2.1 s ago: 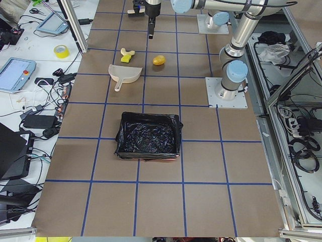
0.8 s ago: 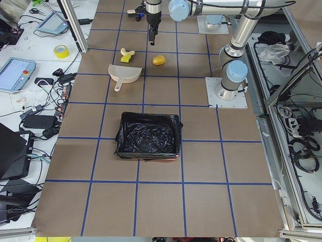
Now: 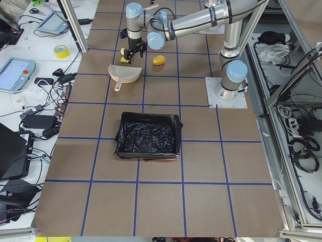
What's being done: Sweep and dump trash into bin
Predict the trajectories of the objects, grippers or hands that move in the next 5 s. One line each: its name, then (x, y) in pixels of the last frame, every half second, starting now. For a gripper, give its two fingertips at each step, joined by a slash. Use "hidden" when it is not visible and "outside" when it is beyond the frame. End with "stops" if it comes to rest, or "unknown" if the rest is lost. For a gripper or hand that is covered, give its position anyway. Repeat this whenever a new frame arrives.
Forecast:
hand brush with black bristles: (140, 12) (140, 12) (140, 12) (140, 10) (140, 9) (139, 10) (139, 17) (139, 25) (137, 33) (136, 42) (135, 49)
robot's left gripper: (130, 64)/(141, 59) (117, 78)/(131, 76) (113, 82)/(126, 84) (114, 83)/(127, 85) (116, 85)/(124, 86) (117, 85)/(122, 86) (117, 85)/(122, 85) (120, 85)/(125, 86) stops
robot's right gripper: (152, 5)/outside (153, 10)/(150, 4) (153, 11)/(150, 6) (153, 10)/(151, 7) (153, 9)/(152, 8) (152, 5)/(151, 3) (151, 10)/(151, 8) (152, 25)/(153, 22) (149, 35)/(149, 33) (148, 42)/(148, 40) (147, 47)/(147, 45)

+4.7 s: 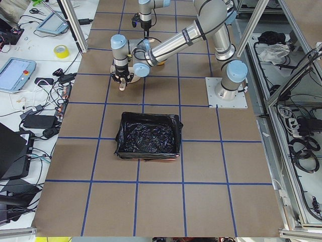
beige dustpan: (126, 75) (127, 75) (127, 75) (127, 74) (127, 74) (133, 73) (142, 72) (152, 71) (154, 71) (156, 71) (158, 72)
hand brush with black bristles: (135, 45) (136, 51) (137, 57) (138, 57) (140, 52) (147, 49) (158, 48) (169, 46) (169, 50) (169, 53) (170, 57)
yellow sponge piece: hidden hidden hidden hidden hidden hidden hidden (149, 73) (151, 73) (154, 74) (156, 74)
robot's left gripper: (122, 85)/(126, 86) (122, 85)/(127, 85) (122, 85)/(127, 85) (122, 85)/(127, 85) (122, 85)/(127, 85) (123, 83)/(127, 84) (135, 81)/(140, 81) (146, 79)/(151, 80) (152, 81)/(157, 81) (155, 81)/(159, 81) (155, 81)/(160, 81)
robot's right gripper: (147, 44)/(147, 42) (147, 50)/(147, 48) (150, 56)/(150, 55) (150, 63)/(151, 61) (153, 62)/(154, 60) (158, 47)/(159, 45) (172, 39)/(172, 37) (182, 43)/(182, 41) (183, 51)/(183, 49) (180, 57)/(180, 55) (179, 62)/(179, 60)

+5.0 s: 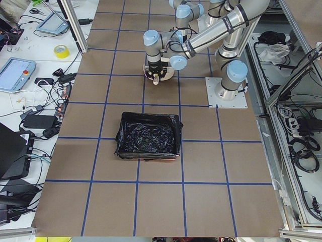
beige dustpan: (158, 72) (158, 72) (157, 72) (157, 72) (157, 72) (156, 71) (155, 69) (153, 68) (150, 64) (146, 60) (139, 55)
hand brush with black bristles: (170, 57) (169, 58) (169, 60) (169, 60) (167, 59) (162, 54) (157, 48) (151, 41) (149, 37) (147, 33) (142, 24)
orange-yellow toy potato: hidden hidden hidden hidden hidden hidden hidden hidden hidden (142, 52) (135, 47)
robot's left gripper: (155, 81)/(160, 81) (154, 82)/(159, 82) (154, 82)/(158, 82) (153, 82)/(158, 82) (153, 81)/(158, 81) (152, 80)/(157, 80) (151, 77)/(155, 77) (149, 75)/(154, 75) (147, 72)/(152, 71) (145, 68)/(150, 67) (140, 62)/(144, 61)
robot's right gripper: (179, 62)/(179, 60) (180, 62)/(181, 60) (179, 61)/(179, 59) (178, 59)/(178, 57) (177, 58)/(177, 56) (174, 56)/(174, 53) (170, 50)/(170, 47) (165, 40)/(165, 37) (163, 36)/(163, 34) (162, 34)/(162, 32) (156, 24)/(155, 22)

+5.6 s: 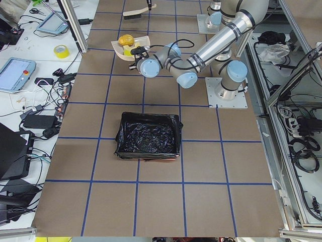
beige dustpan: (131, 49) (135, 60) (143, 76) (149, 96) (155, 117) (159, 133) (160, 137) (162, 142) (162, 141) (163, 141) (161, 139)
orange-yellow toy potato: (126, 40) (130, 51) (138, 68) (144, 86) (151, 104) (155, 119) (152, 125) (149, 131) hidden hidden hidden
pale curved bread piece: (132, 47) (137, 57) (145, 74) (151, 92) (157, 112) (162, 126) hidden hidden hidden hidden hidden
yellow sponge piece: (129, 52) (133, 64) (141, 81) (148, 99) (155, 118) (159, 132) (157, 134) (156, 136) (157, 136) (159, 135) (157, 133)
robot's left gripper: (136, 64)/(140, 62) (140, 75)/(145, 74) (148, 93)/(153, 91) (157, 110)/(163, 108) (164, 128)/(170, 126) (169, 147)/(176, 145) (167, 152)/(174, 149) (163, 151)/(170, 149) (160, 149)/(168, 147) (159, 145)/(166, 144) (159, 146)/(166, 144)
robot's right gripper: (150, 11)/(150, 9) (147, 7)/(147, 5) (147, 9)/(147, 7) (148, 9)/(149, 7) (150, 11)/(150, 9) (150, 11)/(150, 9) (150, 11)/(150, 9) (150, 12)/(150, 8) (148, 10)/(148, 5) (146, 7)/(146, 2) (143, 1)/outside

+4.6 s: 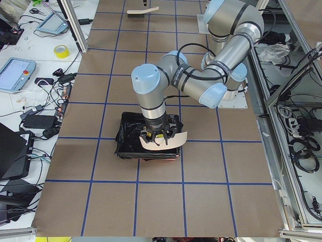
beige dustpan: (164, 141) (161, 138) (159, 136) (151, 126) (141, 113) (131, 101) (124, 86) (121, 77) (123, 74) (124, 73) (126, 73)
yellow sponge piece: (159, 135) (156, 133) (154, 130) (149, 135) (144, 143) (138, 151) stops
robot's left gripper: (159, 145)/(166, 144) (159, 145)/(166, 144) (154, 141)/(161, 139) (151, 138)/(159, 137) (144, 129)/(151, 128) (127, 108)/(134, 108) (118, 90)/(123, 91) (115, 82)/(120, 82) (118, 81)/(123, 81) (122, 82)/(126, 82) (122, 82)/(126, 82)
robot's right gripper: (145, 7)/(146, 1) outside outside outside outside outside outside stops

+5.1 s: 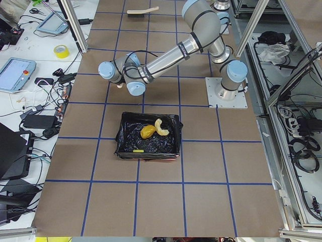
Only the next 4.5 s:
robot's left gripper: (122, 82)/(126, 82) (123, 82)/(128, 82) (119, 81)/(132, 79) (123, 68)/(136, 63) (138, 57)/(148, 46) (152, 48)/(156, 36) (157, 39)/(158, 28) (159, 38)/(159, 28) (155, 39)/(155, 29) (151, 41)/(151, 31)

